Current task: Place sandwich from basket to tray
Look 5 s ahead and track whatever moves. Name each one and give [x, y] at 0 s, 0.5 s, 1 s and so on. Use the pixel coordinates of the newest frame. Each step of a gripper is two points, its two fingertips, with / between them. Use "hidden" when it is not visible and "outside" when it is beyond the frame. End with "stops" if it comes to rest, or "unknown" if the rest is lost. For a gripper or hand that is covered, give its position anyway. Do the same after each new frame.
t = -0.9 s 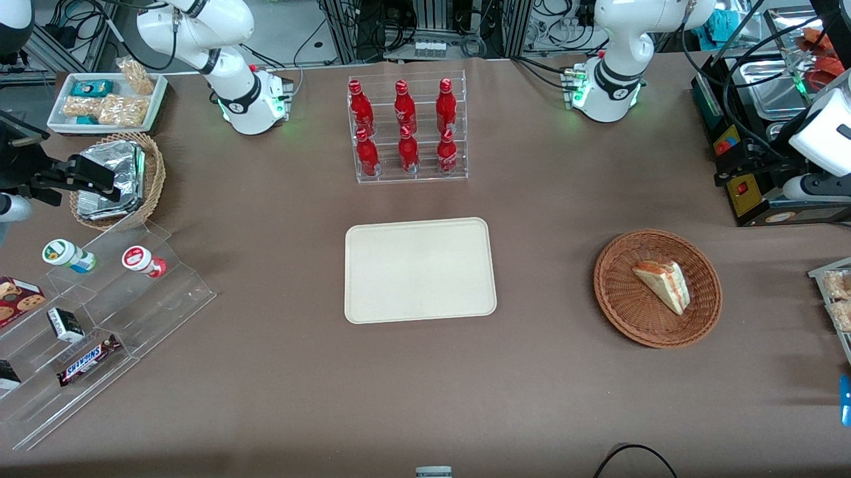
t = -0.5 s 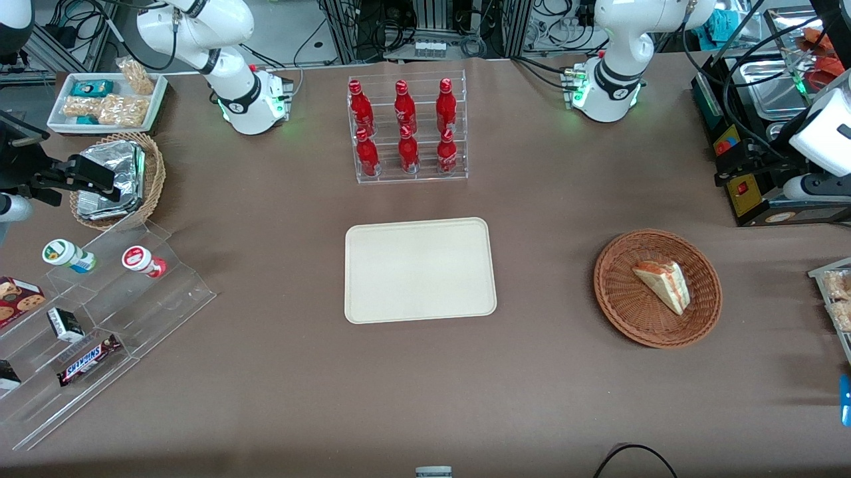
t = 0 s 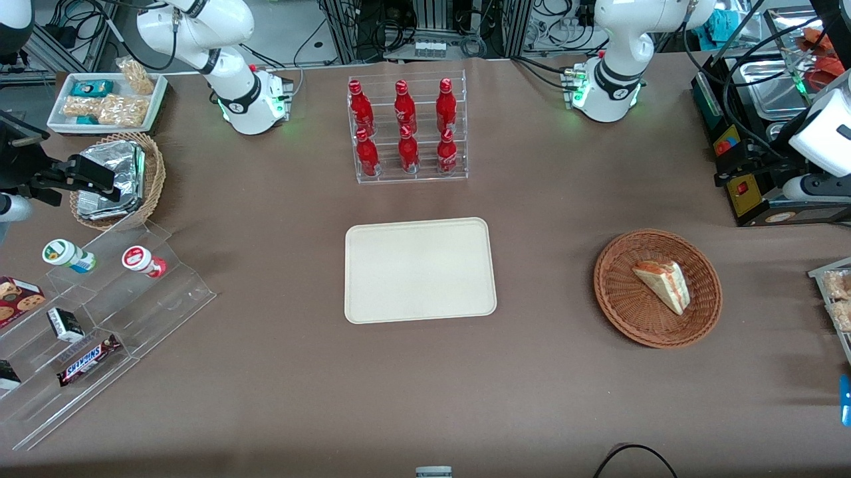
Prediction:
triangular sandwich: [665, 284] [665, 284] [665, 284] [665, 284] [665, 284] [656, 278] [592, 278] [515, 280] [439, 283] [422, 276] [422, 276]
gripper: [718, 182]/[775, 182] [704, 195]/[757, 196] [681, 242]/[725, 241] [672, 272]/[703, 255] [662, 285]/[680, 260] [656, 274]/[664, 265] [587, 264]/[593, 263] [483, 263]/[488, 262] [429, 262]/[434, 261] [413, 262]/[424, 260] [417, 243]/[455, 236]

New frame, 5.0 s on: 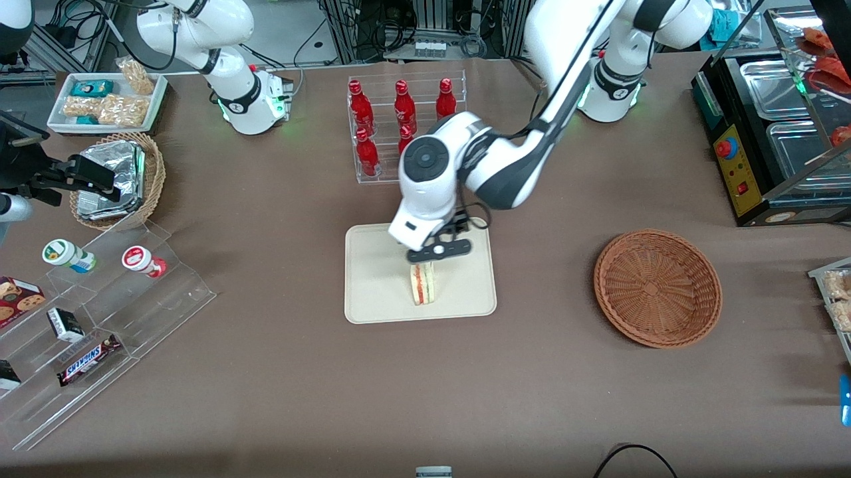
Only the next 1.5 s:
gripper: [414, 245]/[451, 237] [495, 255]/[535, 246] [582, 238]/[626, 237] [664, 205]/[711, 209]

